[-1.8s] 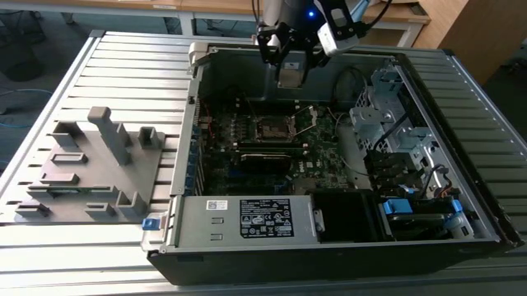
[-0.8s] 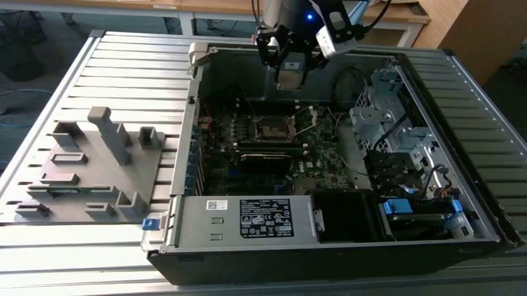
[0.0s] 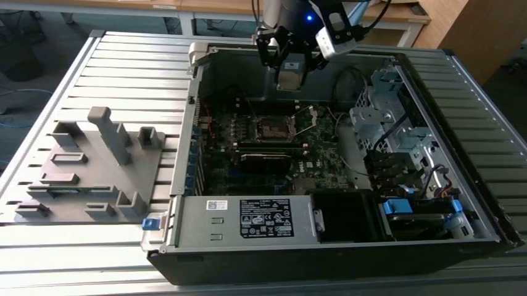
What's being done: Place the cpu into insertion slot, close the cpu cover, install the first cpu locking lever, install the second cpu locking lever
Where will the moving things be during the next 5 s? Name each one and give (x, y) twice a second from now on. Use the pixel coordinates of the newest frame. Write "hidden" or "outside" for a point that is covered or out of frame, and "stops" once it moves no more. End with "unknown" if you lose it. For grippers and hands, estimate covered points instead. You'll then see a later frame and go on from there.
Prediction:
square silver CPU: (289, 81) (289, 81) (289, 82) (289, 83) (288, 85) (288, 86) (288, 87) stops

